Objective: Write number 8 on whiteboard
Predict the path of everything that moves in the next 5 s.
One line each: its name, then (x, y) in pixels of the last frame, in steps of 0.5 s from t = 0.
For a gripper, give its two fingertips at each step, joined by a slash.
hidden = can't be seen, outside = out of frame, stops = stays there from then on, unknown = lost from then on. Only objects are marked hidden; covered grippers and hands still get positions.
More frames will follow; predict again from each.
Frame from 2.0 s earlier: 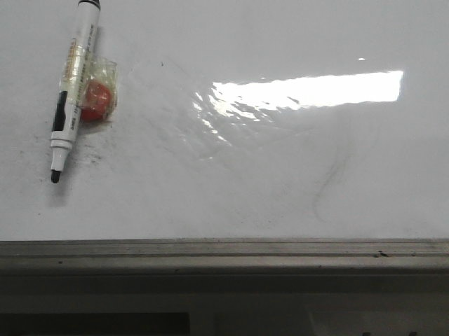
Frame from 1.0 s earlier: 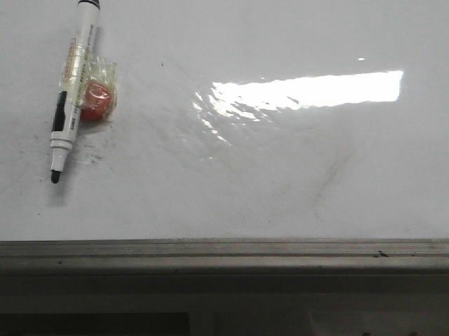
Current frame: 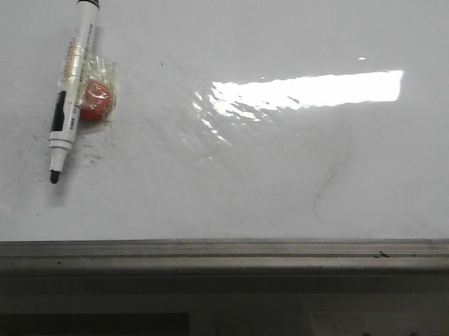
white marker with taped red magnet: (76, 90) (76, 90) (76, 90) (76, 90) (76, 90) (81, 88) (112, 94) (158, 84) (183, 78) (186, 75) (194, 61)
left gripper: outside outside outside outside (72, 118)/(59, 112) (78, 132)/(63, 121) (99, 150)/(83, 131) (134, 149)/(120, 117) (152, 144)/(142, 105) (153, 144)/(142, 104) outside
right gripper: outside outside outside outside outside outside outside outside (301, 47)/(323, 56) (212, 49)/(242, 52) (215, 37)/(244, 42)

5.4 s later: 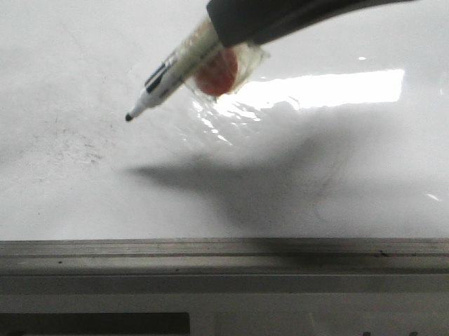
white marker with taped red magnet: (200, 49) (270, 0) (282, 41) (259, 15) (241, 0) (206, 37) (181, 63) (148, 76) (97, 95) (91, 99) (94, 100)
left gripper: outside outside outside outside outside (156, 136)/(132, 88) (161, 136)/(139, 96) (141, 140)/(107, 81) (102, 145)/(45, 46) (101, 146)/(43, 36) (101, 109)/(50, 116)
right gripper: (217, 27)/(246, 34) outside (297, 15)/(326, 21) outside outside (200, 24)/(243, 32) (195, 25)/(240, 34) (188, 33)/(247, 44) (183, 45)/(262, 59) (185, 50)/(267, 64) (234, 53)/(278, 61)

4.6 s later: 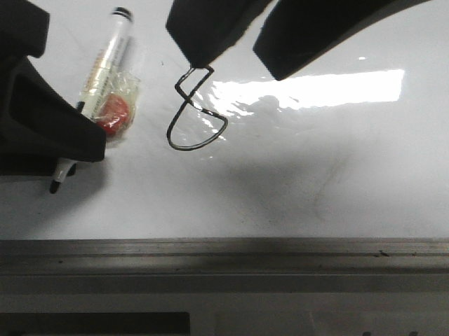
left gripper: (102, 146)/(45, 35) (101, 99)/(51, 136) outside outside outside outside outside outside outside outside outside
right gripper: (186, 50)/(268, 65) (246, 53)/(281, 60) outside outside outside outside outside outside outside outside outside

